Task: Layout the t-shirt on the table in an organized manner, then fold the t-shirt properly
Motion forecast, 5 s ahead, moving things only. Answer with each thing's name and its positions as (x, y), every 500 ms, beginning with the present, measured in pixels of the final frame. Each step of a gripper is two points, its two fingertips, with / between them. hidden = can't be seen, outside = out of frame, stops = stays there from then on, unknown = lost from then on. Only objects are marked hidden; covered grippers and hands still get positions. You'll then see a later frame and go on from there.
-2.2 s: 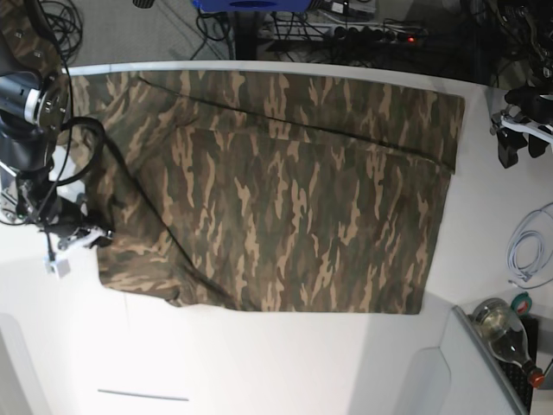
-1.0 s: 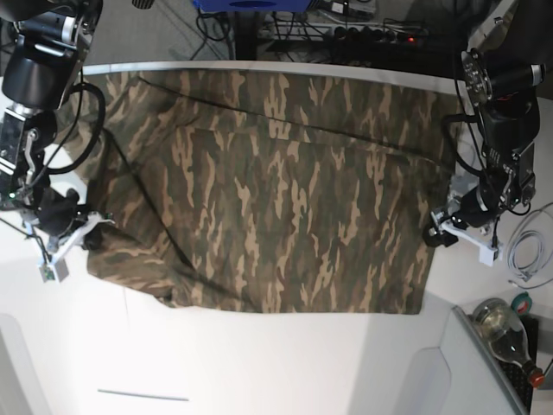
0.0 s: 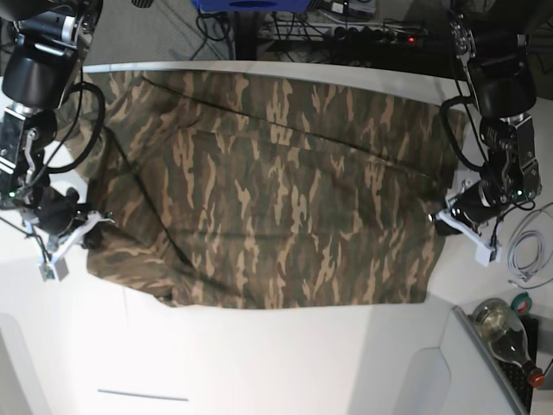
camouflage t-shirt: (260, 188) (256, 181) (254, 177) (252, 175) (252, 175) (252, 175) (252, 175) (254, 177) (251, 184) (248, 191) (246, 190)
robot's left gripper: (441, 232)/(440, 232) (436, 192)/(436, 192) (438, 162)/(434, 162) (488, 194)/(461, 203) (460, 234)/(434, 245) (457, 230)/(433, 243) (440, 237)/(415, 248) (428, 250)/(426, 251) (417, 324)/(415, 325) (411, 317)/(409, 318) (435, 314)/(434, 314)
robot's right gripper: (95, 249)/(94, 249) (95, 249)/(95, 249) (96, 249)/(95, 249) (96, 248)/(96, 248) (96, 248)/(96, 248) (96, 248)/(96, 248) (96, 249)/(96, 249) (96, 244)/(96, 244) (90, 290)/(90, 290) (103, 298)/(102, 298) (86, 307)/(86, 307)

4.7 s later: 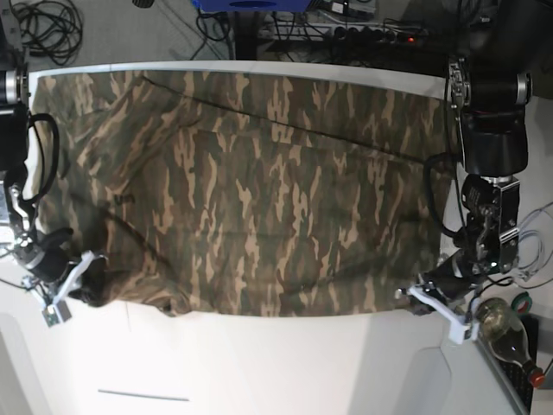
camouflage t-shirt: (246, 194) (246, 187) (244, 176) (242, 165) (243, 154) (246, 147) (246, 141) (245, 134) (244, 130) (264, 127) (279, 125)
robot's left gripper: (416, 310)/(414, 310) (431, 298)/(429, 298) (427, 257)/(426, 258) (437, 249)/(435, 249) (432, 222)/(430, 222) (438, 212)/(436, 212) (437, 196)/(436, 196) (438, 175)/(436, 175) (435, 159)/(434, 159) (450, 160)/(410, 160) (501, 156)/(460, 169)
robot's right gripper: (96, 304)/(95, 304) (88, 302)/(88, 302) (82, 254)/(82, 254) (67, 242)/(67, 242) (65, 202)/(64, 202) (66, 153)/(65, 153) (66, 157)/(66, 158) (69, 145)/(69, 146) (75, 137)/(69, 138) (63, 162)/(35, 164) (130, 216)/(102, 220)

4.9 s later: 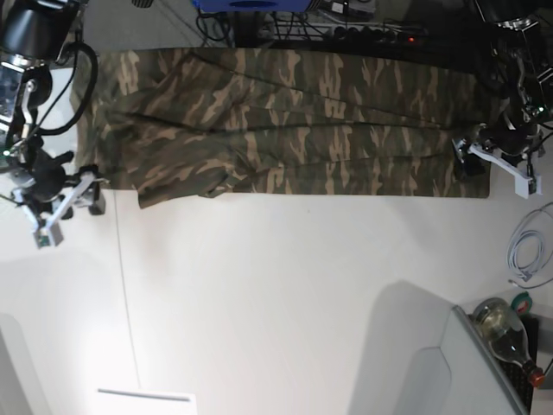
robot's left gripper: (505, 165)/(464, 177) (527, 141)/(500, 155) (528, 140)/(528, 141) (529, 139)/(529, 139) (529, 136)/(528, 136) (531, 134)/(531, 134) (530, 131)/(530, 131) stops
robot's right gripper: (98, 220)/(71, 222) (151, 224)/(117, 227) (149, 216)/(138, 216) (169, 219)/(134, 217) (153, 209)/(151, 209) (146, 193)/(145, 193) (155, 128)/(154, 128) (214, 101)/(214, 102) (190, 94)/(190, 94) (152, 96)/(152, 97) (151, 96)/(130, 100)

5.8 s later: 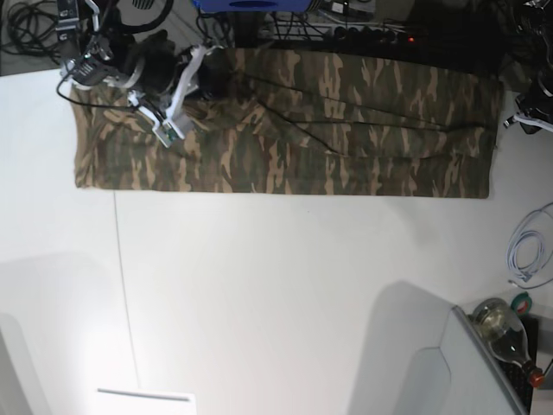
camouflage t-shirt: (284, 124) (284, 124) (284, 124) (275, 139) (249, 158) (244, 156) (245, 155) (245, 155) (245, 155) (250, 156) (249, 157)
robot's left gripper: (528, 129)/(528, 129) (529, 129)/(529, 129) (518, 138)/(517, 138) (459, 162)/(459, 162) (423, 189)/(423, 189) (475, 196)/(474, 196) (507, 160)/(470, 169) (468, 163)/(434, 174) (455, 175)/(428, 186) (453, 180)/(450, 181) (392, 191)/(388, 191)
robot's right gripper: (220, 96)/(219, 97) (235, 122)/(233, 122) (141, 139)/(140, 139) (107, 157)/(106, 157) (76, 186)/(75, 186) (68, 208)/(67, 208) (112, 160)/(111, 160) (151, 147)/(150, 147) stops

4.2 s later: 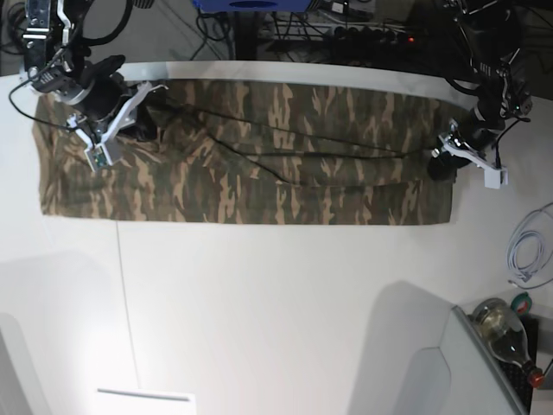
camouflage t-shirt: (245, 155) (253, 157) (237, 156) (221, 156) (219, 156) stops
robot's left gripper: (440, 173)/(434, 175) (460, 189)/(456, 189) (329, 187)/(325, 186) (285, 178)/(281, 177) (277, 188)/(273, 187) (264, 185)/(260, 184) (275, 186)/(248, 182) (222, 186)/(192, 176) (269, 156)/(257, 150) (277, 127)/(276, 127) (390, 159)/(390, 159)
robot's right gripper: (150, 143)/(150, 143) (150, 144)/(149, 144) (148, 144)/(147, 145) (148, 144)/(147, 144) (147, 144)/(146, 145) (147, 150)/(146, 150) (147, 150)/(146, 150) (148, 150)/(147, 150) (83, 158)/(82, 158) (86, 160)/(85, 160) (67, 171)/(42, 157)

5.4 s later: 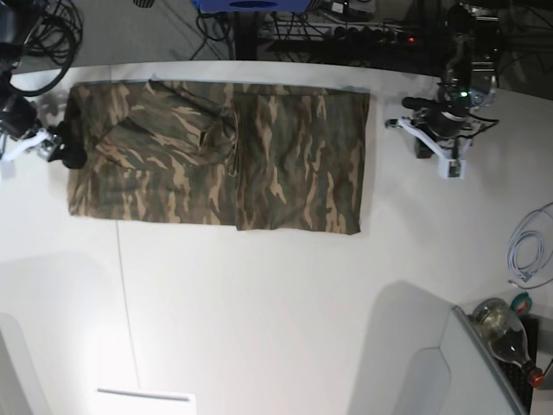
camouflage t-shirt: (216, 156) (210, 156) (206, 157) (212, 162) (219, 167) (234, 166) (235, 165) stops
robot's left gripper: (415, 156)/(414, 156) (356, 172)/(356, 172) (332, 173)/(332, 173) (315, 168)/(314, 168) (294, 171)/(293, 171) (294, 172)/(294, 172) (303, 169)/(303, 169) (340, 152)/(340, 152) (442, 134)/(442, 134) (468, 115)/(467, 115) (410, 116)/(410, 116)
robot's right gripper: (80, 164)/(59, 149) (113, 160)/(91, 150) (114, 154)/(103, 151) (116, 174)/(113, 174) (182, 188)/(179, 189) (226, 190)/(223, 191) (230, 188)/(227, 188) (262, 184)/(235, 189) (314, 187)/(285, 195) (257, 175)/(239, 179) (194, 150)/(194, 150)

